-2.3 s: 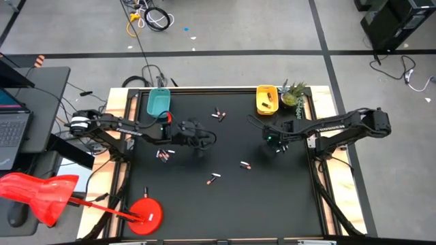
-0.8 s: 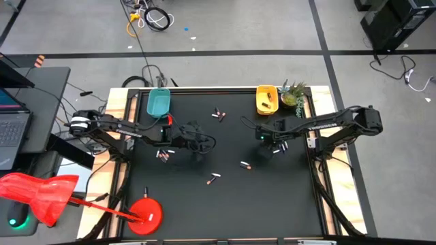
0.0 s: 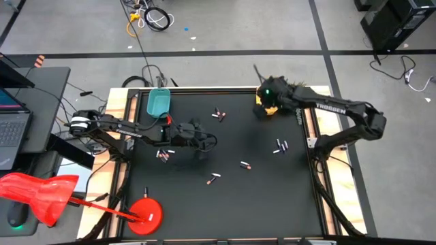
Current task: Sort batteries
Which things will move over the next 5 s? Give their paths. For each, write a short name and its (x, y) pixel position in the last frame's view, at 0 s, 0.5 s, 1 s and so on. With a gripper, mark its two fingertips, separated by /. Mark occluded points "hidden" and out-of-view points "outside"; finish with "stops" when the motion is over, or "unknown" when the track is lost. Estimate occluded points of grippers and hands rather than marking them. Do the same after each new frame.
left gripper: (204, 133)/(202, 143) (204, 132)/(202, 142) (203, 130)/(202, 140) (199, 144)/(197, 154) (203, 156)/(199, 165) (208, 166)/(203, 175) (214, 177)/(208, 184) (212, 179)/(209, 182) (214, 177)/(213, 180) (222, 163)/(222, 166) (232, 146)/(233, 149)
right gripper: (268, 102)/(266, 105) (270, 100)/(266, 107) (241, 122)/(239, 130) (226, 135)/(226, 143) (228, 133)/(228, 140) (233, 128)/(233, 135) (238, 122)/(238, 130) (238, 122)/(238, 130) (238, 124)/(238, 131) (237, 127)/(238, 134) (237, 131)/(238, 137)

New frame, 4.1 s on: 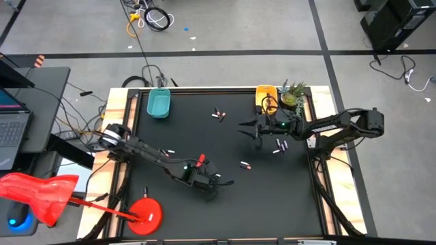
black and copper battery: hidden hidden (238, 137) (237, 135) (236, 133) (243, 119) hidden hidden (260, 106) stops
left gripper: (215, 177)/(213, 180) (224, 160)/(224, 162) (234, 142)/(235, 145) (237, 134)/(238, 137) (236, 131)/(237, 135) (230, 128)/(234, 136) (226, 126)/(233, 137) (226, 127)/(233, 137) (228, 131)/(233, 142) (232, 137)/(235, 148) (236, 141)/(237, 152)
right gripper: (238, 124)/(238, 131) (237, 128)/(238, 134) (237, 131)/(238, 138) (235, 132)/(237, 138) (234, 131)/(235, 135) (243, 117)/(241, 120) (257, 106)/(255, 108) (263, 102)/(259, 106) (260, 106)/(255, 113) (263, 119)/(260, 127) (271, 134)/(271, 142)

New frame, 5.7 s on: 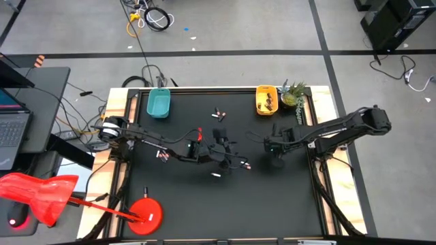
thin silver and black battery: hidden hidden hidden hidden (238, 146) (235, 144) (233, 143) (216, 125) hidden hidden hidden
left gripper: (238, 142)/(238, 154) (236, 144)/(236, 155) (235, 144)/(236, 155) (235, 148)/(234, 160) (234, 147)/(231, 159) (236, 142)/(235, 153) (234, 141)/(235, 146) (215, 124)/(216, 127) (175, 106)/(176, 108) (162, 104)/(164, 108) (163, 104)/(168, 111)
right gripper: (275, 145)/(275, 153) (275, 148)/(276, 154) (275, 150)/(276, 153) (268, 147)/(269, 150) (244, 145)/(244, 148) (234, 143)/(234, 145) (232, 141)/(232, 145) (236, 133)/(237, 141) (241, 131)/(240, 138) (246, 130)/(244, 136) (246, 123)/(245, 129)

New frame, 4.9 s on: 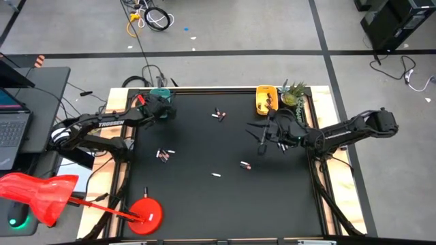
left gripper: (159, 103)/(164, 110) (178, 107)/(183, 116) (197, 136)/(196, 146) (200, 146)/(198, 157) (203, 146)/(201, 157) (204, 146)/(202, 157) (204, 146)/(201, 158) (203, 150)/(200, 161) stops
right gripper: (247, 123)/(245, 130) (246, 120)/(245, 126) (246, 126)/(245, 132) (257, 135)/(256, 141) (277, 141)/(278, 146) (274, 139)/(275, 144) (273, 143)/(274, 149) (266, 138)/(265, 144) (270, 135)/(269, 141) (268, 149)/(270, 154) (267, 163)/(271, 167)

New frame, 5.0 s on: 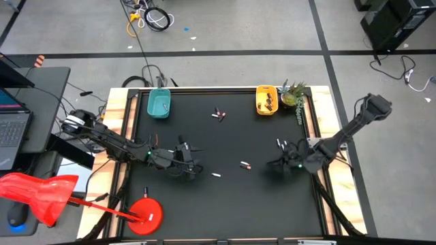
thin silver and black battery: (283, 148) hidden hidden hidden hidden hidden hidden (248, 150) (239, 148) (236, 146) (235, 146)
thin silver and black battery: (279, 144) (279, 144) (279, 144) (279, 144) (276, 143) (273, 143) (266, 142) (259, 140) (255, 140) stops
left gripper: (205, 150)/(201, 161) (205, 149)/(201, 161) (206, 149)/(202, 161) (206, 149)/(202, 161) (206, 149)/(202, 161) (206, 149)/(202, 161) (206, 150)/(202, 162) (207, 148)/(205, 159) (224, 143)/(221, 155) (233, 140)/(231, 152) (236, 138)/(235, 150)
right gripper: (267, 163)/(271, 167) (271, 157)/(276, 161) (275, 151)/(280, 156) (279, 145)/(285, 150) (280, 146)/(284, 150) (281, 147)/(284, 149) (274, 148)/(275, 150) (253, 149)/(252, 152) (240, 147)/(239, 150) (237, 146)/(236, 149) (236, 145)/(235, 148)

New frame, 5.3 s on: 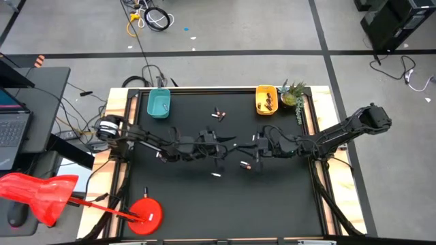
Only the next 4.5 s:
thin silver and black battery: (235, 146) (236, 146) (231, 140) (215, 125) hidden hidden hidden hidden hidden hidden
left gripper: (237, 137)/(236, 149) (243, 141)/(241, 150) (233, 139)/(234, 142) (209, 123)/(211, 125) (180, 113)/(181, 115) (162, 106)/(165, 111) (172, 109)/(176, 119) (191, 119)/(194, 130) (195, 123)/(197, 134) (197, 125)/(198, 136)
right gripper: (236, 145)/(235, 148) (237, 145)/(236, 149) (238, 142)/(237, 149) (241, 139)/(240, 148) (243, 140)/(242, 148) (245, 140)/(244, 149) (252, 141)/(251, 149) (264, 139)/(263, 148) (270, 136)/(270, 145) (277, 137)/(277, 145)

